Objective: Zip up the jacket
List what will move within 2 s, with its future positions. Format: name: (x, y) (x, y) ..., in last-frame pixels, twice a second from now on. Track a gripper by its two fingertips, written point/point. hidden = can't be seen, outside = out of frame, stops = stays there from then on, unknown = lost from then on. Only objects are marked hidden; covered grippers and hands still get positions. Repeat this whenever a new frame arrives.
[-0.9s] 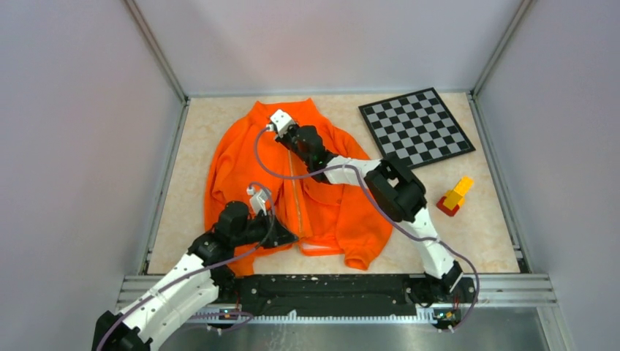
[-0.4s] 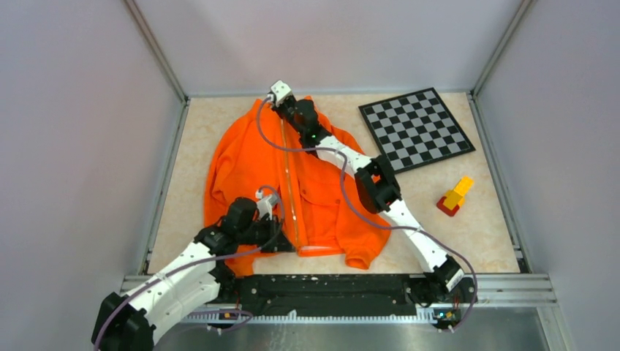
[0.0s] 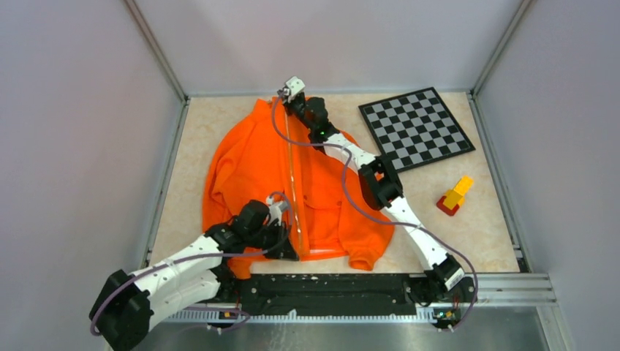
small zipper pull: (286, 109) (289, 111) (289, 124) stops
robot's left gripper: (298, 261)/(298, 261) (301, 270)/(301, 270) (294, 259)/(313, 258) (288, 218)/(306, 223) (261, 128)/(288, 147)
robot's right gripper: (278, 92)/(278, 92) (283, 83)/(284, 83) (306, 97)/(327, 92) (350, 120)/(378, 117) (466, 123)/(500, 118)

